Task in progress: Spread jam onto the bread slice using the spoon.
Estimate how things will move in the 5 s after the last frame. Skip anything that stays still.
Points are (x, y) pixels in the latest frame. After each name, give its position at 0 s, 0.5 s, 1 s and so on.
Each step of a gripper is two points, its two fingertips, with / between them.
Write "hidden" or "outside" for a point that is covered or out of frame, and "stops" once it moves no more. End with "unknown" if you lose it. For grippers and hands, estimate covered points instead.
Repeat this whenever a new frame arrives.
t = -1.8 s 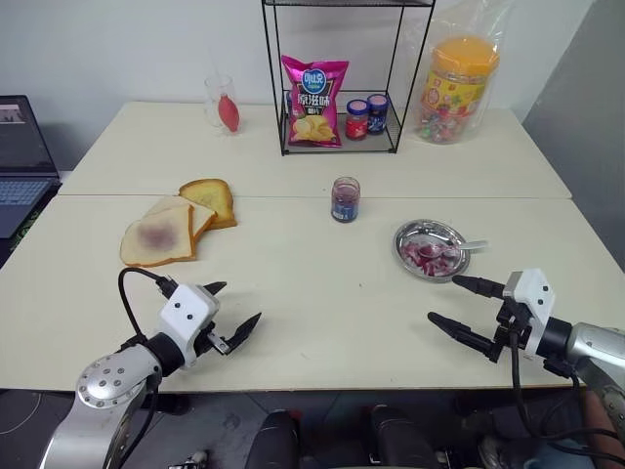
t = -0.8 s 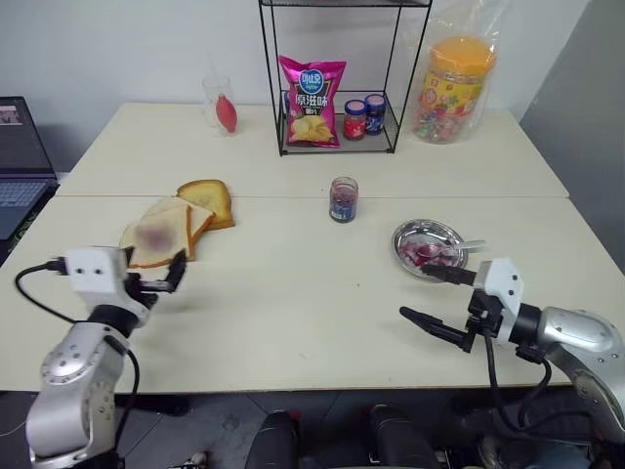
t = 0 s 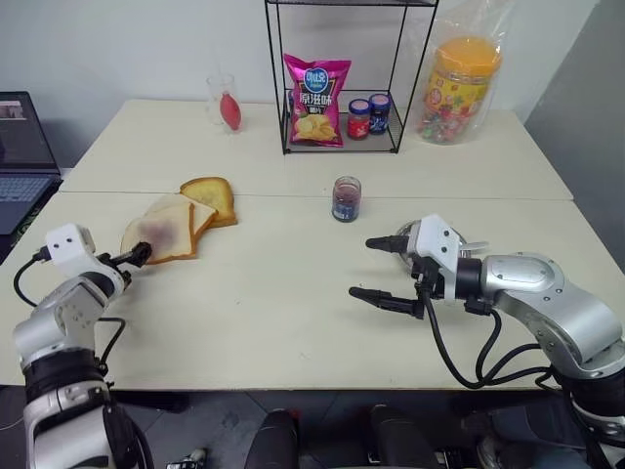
white bread slice: (159, 236) (162, 232) (164, 229) (162, 227) (219, 231) (291, 280) (317, 308) (323, 303) (329, 299) stops
left gripper: (140, 257)/(148, 246) (147, 249)/(154, 239) (148, 245)/(152, 238) (143, 238)/(145, 234) (193, 232)/(195, 228) (270, 266)/(271, 264) (297, 276)/(300, 283) (298, 253)/(304, 274) (299, 229)/(308, 266) (313, 240)/(317, 289) (327, 255)/(327, 307)
right gripper: (365, 243)/(349, 290) (365, 243)/(349, 292) (362, 237)/(348, 290) (361, 233)/(348, 288) (372, 234)/(358, 288) (397, 261)/(384, 316) (423, 274)/(406, 325) (445, 265)/(420, 307) (468, 256)/(434, 290) (490, 239)/(461, 253) (473, 227)/(464, 238)

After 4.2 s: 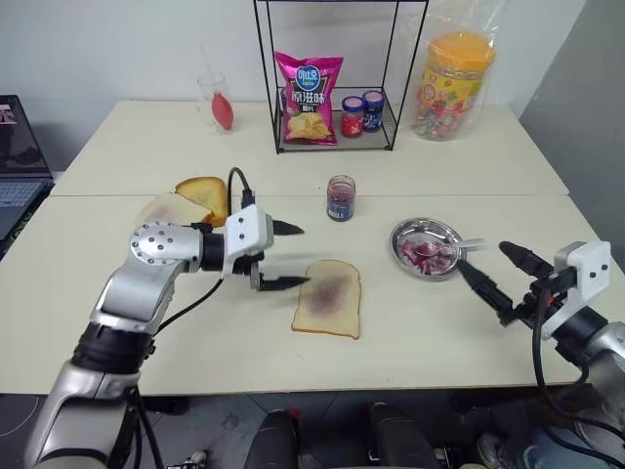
metal spoon: (445, 246) (444, 245) (442, 244) (442, 245) (444, 239) (413, 208) (373, 168) (346, 159) (339, 175) stops
left gripper: (305, 232)/(311, 278) (318, 246)/(321, 296) (332, 261)/(331, 314) (329, 257)/(329, 310) (327, 255)/(328, 307) (303, 233)/(316, 276) (275, 207)/(302, 241) (262, 202)/(294, 230) stops
right gripper: (500, 245)/(459, 262) (483, 234)/(462, 247) (466, 223)/(466, 233) (465, 226)/(465, 231) (472, 223)/(472, 228) (436, 183)/(437, 188) (388, 134)/(389, 139) (351, 123)/(353, 127) (337, 147)/(340, 151) (340, 149)/(341, 153) (346, 144)/(347, 148)

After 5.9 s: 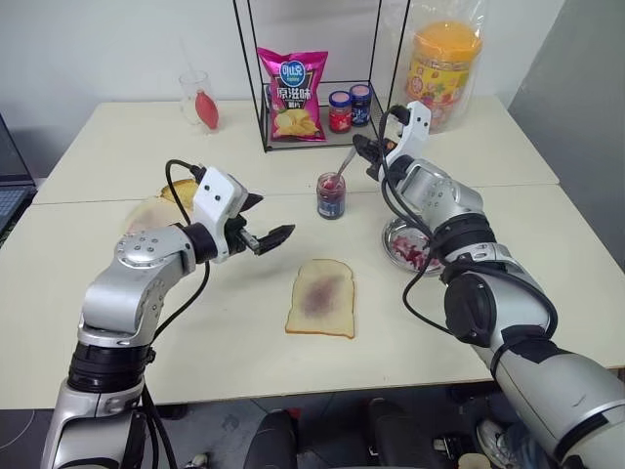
left gripper: (264, 197)/(295, 225) (264, 198)/(295, 226) (265, 198)/(296, 226) (264, 197)/(296, 226) (265, 196)/(297, 226) (267, 195)/(299, 225) (267, 195)/(299, 225) (268, 195)/(299, 224) (268, 193)/(299, 222) (268, 191)/(299, 221) (260, 228)/(290, 263)
right gripper: (355, 138)/(355, 142) (352, 141)/(352, 145) (346, 149)/(347, 153) (345, 151)/(346, 155) (349, 146)/(350, 150) (355, 140)/(355, 145) (359, 140)/(360, 145) (363, 139)/(364, 144) (368, 138)/(369, 143) (373, 137)/(374, 142) (369, 145)/(370, 149)

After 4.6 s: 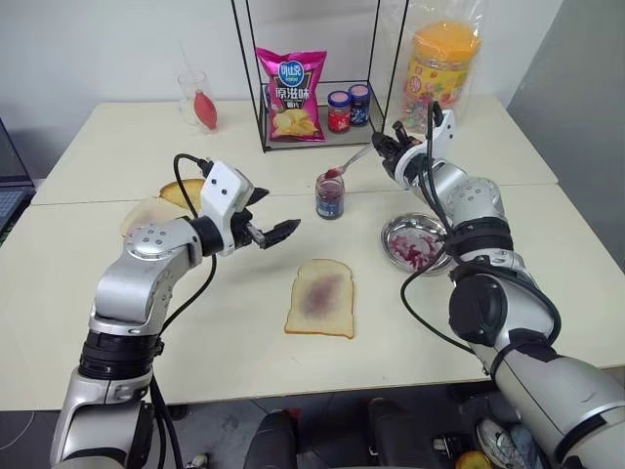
metal spoon: (349, 162) (343, 181) (334, 220) (326, 269) (323, 268) (323, 266) (324, 272) (333, 273) (327, 277) (330, 275) (336, 268)
left gripper: (270, 191)/(301, 220) (258, 238)/(287, 274) (250, 291)/(277, 336) (253, 302)/(277, 344) (266, 296)/(288, 339) (270, 292)/(292, 335) (274, 291)/(297, 334) (274, 289)/(297, 331) (267, 293)/(290, 335) (266, 296)/(288, 338) (266, 298)/(287, 341)
right gripper: (374, 135)/(375, 140) (368, 147)/(368, 151) (355, 180)/(355, 184) (332, 233)/(332, 236) (320, 234)/(320, 237) (316, 236)/(316, 240) (321, 240)/(321, 244) (351, 238)/(350, 242) (346, 243)/(345, 247) (353, 242)/(352, 246) (359, 234)/(358, 237)

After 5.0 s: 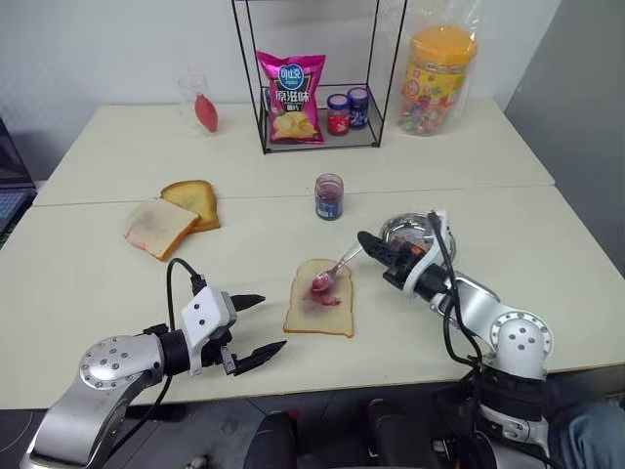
metal spoon: (336, 268) (342, 284) (355, 278) (364, 278) (372, 278) (405, 253) (450, 233) (445, 236) (439, 239) (434, 243) (434, 243)
left gripper: (266, 298)/(287, 341) (267, 300)/(287, 343) (267, 298)/(288, 342) (270, 298)/(291, 342) (273, 297)/(294, 341) (306, 269)/(323, 318) (347, 237)/(359, 292) (351, 238)/(363, 292) (353, 236)/(364, 290) (355, 234)/(366, 287) (300, 248)/(315, 299)
right gripper: (359, 234)/(358, 237) (366, 256)/(365, 260) (379, 245)/(378, 249) (387, 247)/(386, 251) (395, 248)/(394, 252) (434, 227)/(432, 231) (481, 211)/(481, 216) (476, 211)/(477, 220) (470, 211)/(474, 223) (464, 210)/(470, 227) (484, 230)/(477, 258)

